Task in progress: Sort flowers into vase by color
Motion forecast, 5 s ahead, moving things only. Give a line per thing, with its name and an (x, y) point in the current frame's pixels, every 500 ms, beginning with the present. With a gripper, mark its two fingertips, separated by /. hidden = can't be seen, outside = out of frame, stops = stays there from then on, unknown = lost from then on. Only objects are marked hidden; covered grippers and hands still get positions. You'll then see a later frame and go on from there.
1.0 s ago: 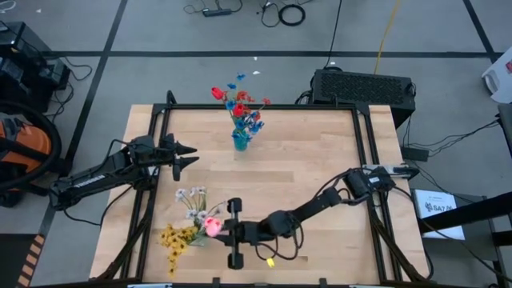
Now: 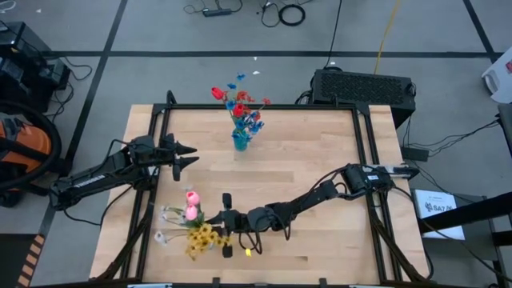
robot's left gripper: (197, 151)/(199, 158) (197, 151)/(199, 158) (197, 151)/(199, 158) (199, 162)/(198, 169) (205, 164)/(204, 173) stops
robot's right gripper: (199, 226)/(199, 225) (200, 233)/(200, 226) (211, 225)/(212, 217) (232, 220)/(234, 212) (243, 213)/(245, 206) (254, 210)/(258, 204) (262, 207)/(264, 201) (275, 182)/(276, 176) (297, 172)/(298, 167) (303, 179)/(302, 173) (313, 161)/(312, 155)

